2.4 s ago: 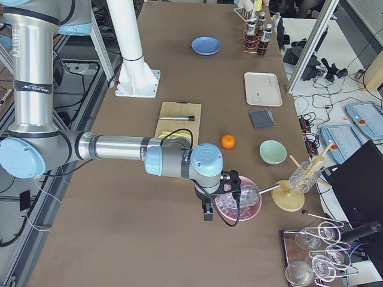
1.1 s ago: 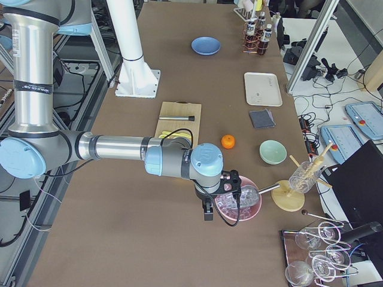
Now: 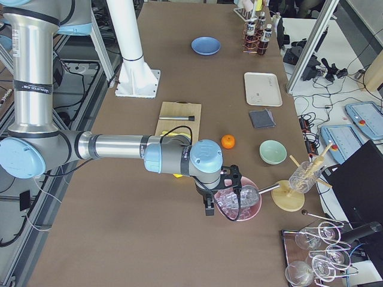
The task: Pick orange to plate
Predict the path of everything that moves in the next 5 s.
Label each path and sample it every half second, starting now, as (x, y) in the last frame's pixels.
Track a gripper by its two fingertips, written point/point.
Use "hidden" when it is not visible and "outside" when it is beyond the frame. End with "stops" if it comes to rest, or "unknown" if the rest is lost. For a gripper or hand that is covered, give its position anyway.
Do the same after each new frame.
blue plate: (206, 45) (206, 45) (206, 45) (206, 45) (206, 45) (206, 45) (207, 46) (213, 47) (217, 53) (218, 71) (218, 81)
robot's left gripper: outside (217, 4)/(215, 7) (211, 26)/(209, 29) (209, 33)/(208, 36) (208, 37)/(207, 39) (208, 38)/(207, 40) (208, 39)/(207, 40) (209, 39)/(209, 39) (215, 47)/(215, 47) (215, 66)/(215, 67) (214, 74)/(214, 74)
robot's right gripper: (207, 187)/(209, 210) (209, 179)/(212, 201) (213, 169)/(214, 190) (213, 167)/(214, 188) stops

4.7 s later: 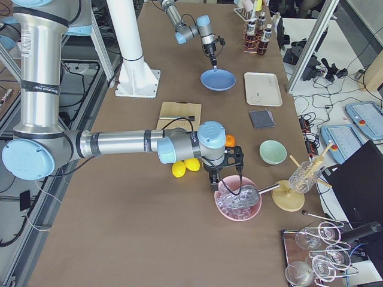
orange: (228, 142) (228, 142) (228, 142) (228, 142) (228, 142) (228, 142) (228, 142) (228, 142) (228, 142) (227, 128) (224, 108)
robot's left gripper: (214, 72)/(214, 72) (214, 75)/(214, 75) (214, 75)/(214, 75) (216, 63)/(216, 66) (223, 33)/(223, 36) (225, 4)/(223, 8) outside/(220, 1) stops
robot's right gripper: (213, 166)/(215, 186) (213, 166)/(214, 186) (213, 166)/(215, 186) (225, 154)/(227, 174) (236, 131)/(236, 146) (231, 120)/(230, 134) (230, 127)/(230, 141) (228, 132)/(228, 145) (227, 136)/(227, 148) (227, 135)/(227, 145) (228, 105)/(226, 114)

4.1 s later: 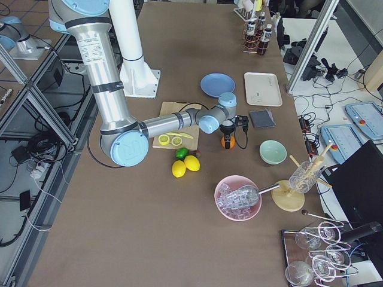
orange: (228, 142) (226, 122) (224, 102) (222, 85) (218, 85) stops
robot's right gripper: (227, 137)/(227, 148) (228, 128)/(228, 138) (227, 96)/(224, 105) (222, 82)/(218, 89) (218, 82)/(214, 88) (218, 81)/(213, 89) (226, 79)/(222, 88) (237, 98)/(237, 109) (232, 143)/(236, 158) (218, 177)/(219, 197) (215, 185)/(214, 206)

